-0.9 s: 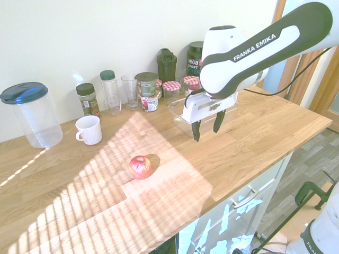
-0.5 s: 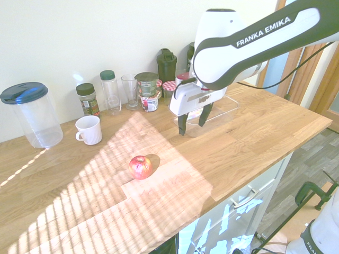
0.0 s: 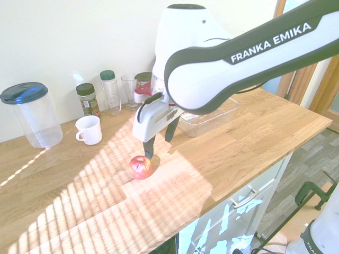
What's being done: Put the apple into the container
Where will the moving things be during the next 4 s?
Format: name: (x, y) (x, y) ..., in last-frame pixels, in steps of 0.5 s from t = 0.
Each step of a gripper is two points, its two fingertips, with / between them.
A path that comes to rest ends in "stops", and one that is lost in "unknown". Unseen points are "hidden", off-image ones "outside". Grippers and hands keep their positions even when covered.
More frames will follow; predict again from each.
red apple: (141, 167) (141, 167) (141, 167) (142, 167) (146, 156) (154, 116) (195, 95) (214, 105) (215, 113)
robot gripper: (149, 158)/(168, 141) (137, 173)/(155, 154) (133, 175)/(149, 157) (131, 176)/(146, 160) (135, 164)/(150, 148) (143, 121)/(160, 110) (185, 97)/(202, 91) (205, 107)/(220, 101) (206, 115)/(220, 109)

